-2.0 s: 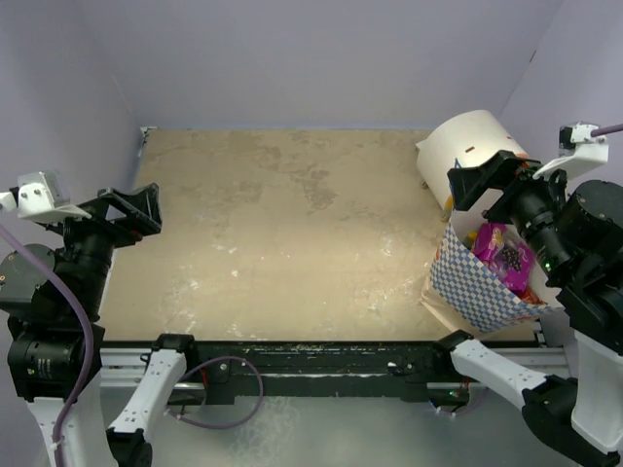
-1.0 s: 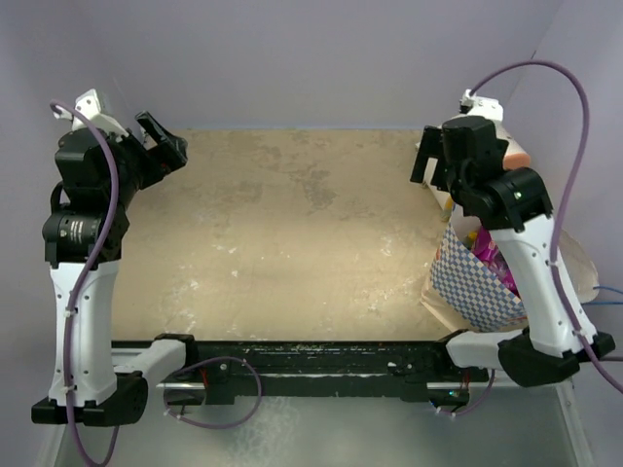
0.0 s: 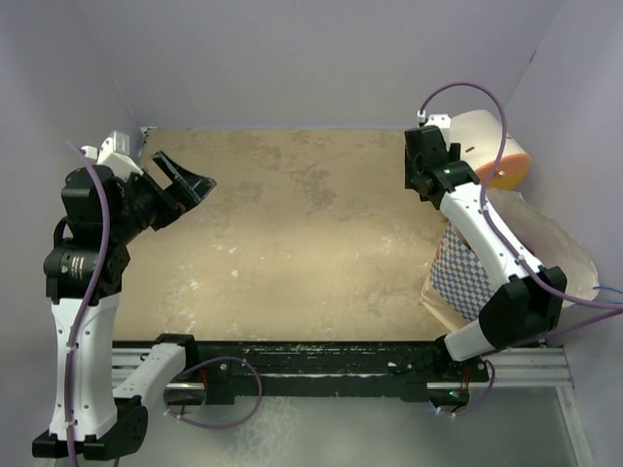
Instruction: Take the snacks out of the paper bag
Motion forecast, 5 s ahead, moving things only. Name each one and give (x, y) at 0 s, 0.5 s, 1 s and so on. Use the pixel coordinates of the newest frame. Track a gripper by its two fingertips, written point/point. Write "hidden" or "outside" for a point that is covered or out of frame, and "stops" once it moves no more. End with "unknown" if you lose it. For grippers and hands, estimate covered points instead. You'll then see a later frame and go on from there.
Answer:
blue checkered paper bag: (501, 265) (501, 265) (500, 265) (479, 264) (376, 245) (345, 240) (338, 239) (338, 239) (338, 239) (336, 239) (297, 238)
purple candy packet: hidden hidden hidden (464, 244) (367, 226) (340, 224) (334, 224) (334, 224) (334, 224) (334, 224) (301, 222)
red Doritos bag: hidden hidden hidden hidden hidden (358, 241) (358, 241) (358, 241) (358, 241) (358, 241) (320, 242)
robot's left gripper: (186, 198)/(212, 181) (180, 203)/(209, 188) (195, 202)/(221, 186) (196, 205)/(222, 189) (177, 211)/(206, 195) (160, 225)/(191, 206) (218, 202)/(238, 186) (253, 215)/(266, 206) (251, 208)/(261, 201) (249, 196)/(249, 196) (210, 178)/(210, 178)
robot's right gripper: (422, 178)/(449, 178) (426, 182)/(427, 182) (409, 189)/(409, 189) (360, 196)/(360, 196) (242, 201)/(242, 201) (218, 196)/(241, 187) (321, 190)/(356, 177) (346, 179)/(386, 168) (364, 185)/(405, 175) stops

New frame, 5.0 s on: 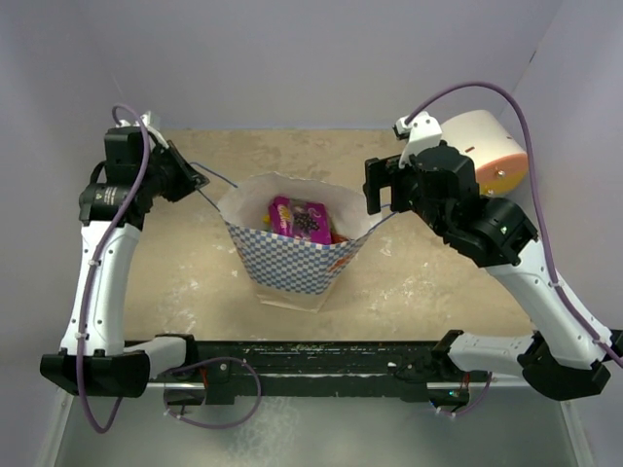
blue checkered paper bag: (295, 238) (244, 234) (247, 233) (253, 238) (257, 242) (262, 246) (266, 244) (265, 240) (260, 231) (260, 173) (271, 201)
purple candy packet: (299, 222) (250, 225) (253, 224) (256, 227) (257, 229) (261, 231) (262, 231) (260, 228) (267, 221) (277, 177) (282, 189)
orange Fox's candy packet: hidden hidden hidden hidden (228, 243) (232, 245) (240, 241) (239, 239) hidden (250, 190) (256, 192)
red Doritos bag: (317, 242) (265, 248) (263, 249) (262, 251) (261, 253) (265, 255) (266, 256) (265, 254) (269, 243) (269, 199) (270, 204)
robot's left gripper: (206, 178)/(206, 178) (163, 155)/(163, 155) (191, 136)/(191, 136) (222, 155)/(222, 155) (227, 174)/(227, 174) (254, 189)/(254, 189) (266, 171)/(266, 171) (266, 163)/(266, 163) (262, 124)/(262, 124) (246, 72)/(246, 72) (253, 132)/(253, 132)
robot's right gripper: (366, 185)/(408, 172) (338, 209)/(373, 191) (315, 239)/(339, 220) (310, 245)/(331, 228) (309, 244)/(329, 227) (299, 233)/(319, 215) (312, 246)/(336, 229) (342, 280)/(356, 271) (336, 263)/(337, 263) (304, 222)/(304, 222) (318, 253)/(319, 253)

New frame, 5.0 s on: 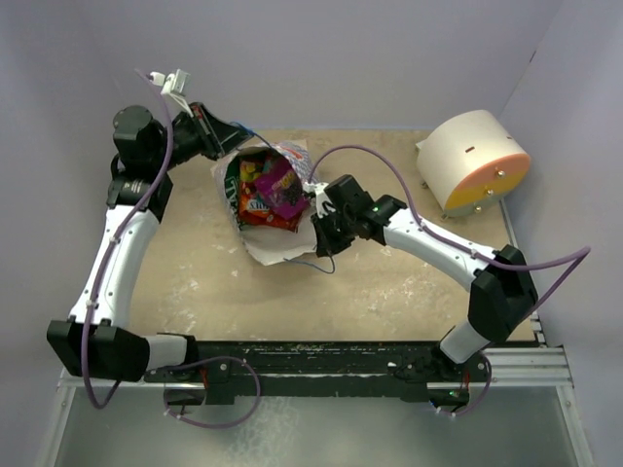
blue checkered paper bag: (271, 201) (270, 213) (270, 213) (271, 215) (271, 216) (272, 217) (273, 219) (273, 218) (273, 220) (274, 222) (275, 227)
purple candy packet: (282, 189) (285, 199) (283, 200) (283, 201) (283, 203) (283, 204) (290, 208) (326, 227) (356, 219) (383, 212) (401, 208)
orange Fox's candy packet: (256, 192) (253, 206) (253, 206) (253, 207) (253, 208) (253, 209) (253, 209) (253, 209) (253, 210) stops
teal Fox's candy packet: hidden (274, 197) (274, 197) (274, 198) hidden hidden (274, 201) (274, 201) (274, 203) (274, 206) (275, 210)
red Doritos bag: (270, 204) (269, 219) (269, 219) (269, 220) (269, 221) (269, 221) (269, 222) (269, 221) (269, 223) (270, 225) (269, 230)
robot's left gripper: (252, 131)/(252, 131) (256, 138)/(256, 138) (259, 141)/(259, 141) (262, 144)/(262, 144) (262, 153)/(262, 153) (260, 157)/(260, 157) (258, 159)/(258, 159) (256, 161)/(256, 161) (253, 163)/(253, 163) (255, 165)/(255, 165) (256, 172)/(256, 172)
robot's right gripper: (318, 253)/(319, 253) (317, 244)/(332, 234) (294, 242)/(301, 212) (278, 240)/(270, 212) (273, 221)/(264, 197) (271, 203)/(271, 202) (277, 198)/(277, 198) (336, 206)/(336, 206) (424, 200)/(424, 200) (408, 207)/(408, 207) (411, 215)/(421, 231)

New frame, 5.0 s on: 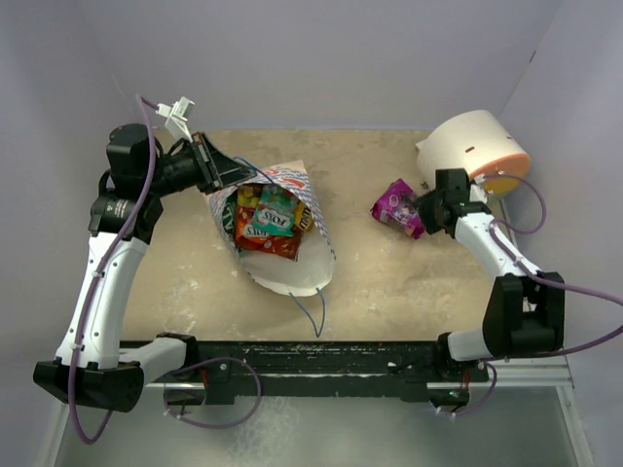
orange Fox's candy packet: (254, 214) (255, 215) (255, 216) (255, 217) (255, 218) (255, 219) (255, 219) (254, 234) (273, 236) (309, 228) (393, 182)
robot's left gripper: (256, 171)/(256, 171) (259, 184)/(259, 184) (258, 183)/(258, 183) (257, 191)/(257, 191) (256, 193)/(256, 193) (255, 192)/(255, 192) (253, 194)/(253, 194) stops
robot's right gripper: (413, 207)/(421, 221) (402, 219)/(422, 230) (313, 229)/(331, 221) (267, 284)/(274, 260) (248, 238)/(259, 226) (227, 229)/(249, 216) (244, 219)/(244, 219) (254, 235)/(254, 235) (275, 236)/(275, 236) (320, 227)/(320, 227) (397, 175)/(397, 175)

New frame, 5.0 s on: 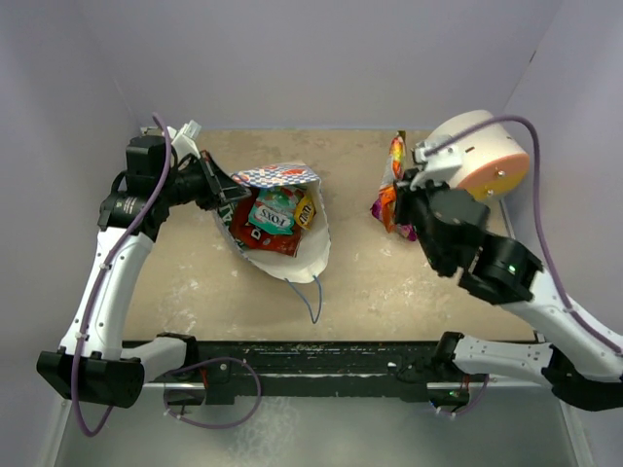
orange Fox's candy packet: (393, 182) (400, 181) (407, 198) stops
robot's left gripper: (250, 191)/(250, 191) (248, 195)/(248, 195) (248, 197)/(248, 197) (249, 199)/(249, 199) (250, 202)/(250, 202) (250, 203)/(250, 203) (252, 201)/(252, 201) (252, 199)/(252, 199) (252, 203)/(252, 203) (251, 207)/(251, 207) (250, 210)/(250, 210)
robot's right gripper: (394, 178)/(394, 178) (397, 175)/(397, 175) (397, 188)/(397, 188) (393, 206)/(393, 206) (391, 215)/(391, 215) (396, 222)/(402, 210) (330, 241)/(344, 225) (283, 278)/(298, 256) (264, 251)/(277, 234) (248, 226)/(264, 206) (265, 208)/(266, 207)

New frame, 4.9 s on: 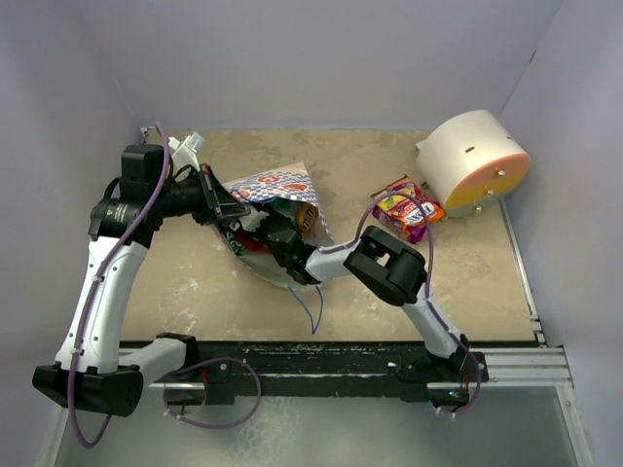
teal Fox's candy packet: (275, 214) (275, 249) (314, 273) (389, 186) (401, 191) (405, 194) (410, 197) stops
robot's left gripper: (250, 210)/(250, 210) (250, 204)/(250, 204) (253, 194)/(253, 194) (253, 196)/(253, 196) (250, 198)/(250, 198) (252, 199)/(252, 199) (253, 198)/(253, 198) (254, 198)/(254, 198) (255, 198)/(255, 198) (256, 210)/(256, 210) (255, 220)/(255, 220)
robot's right gripper: (263, 208)/(266, 205) (257, 230)/(257, 229) (306, 269)/(306, 268) (388, 176)/(388, 176) (389, 171)/(389, 171) (397, 188)/(397, 188) (397, 199)/(397, 199) (389, 225)/(393, 194) (336, 252)/(352, 217) (275, 279)/(291, 242) (262, 266)/(271, 242)

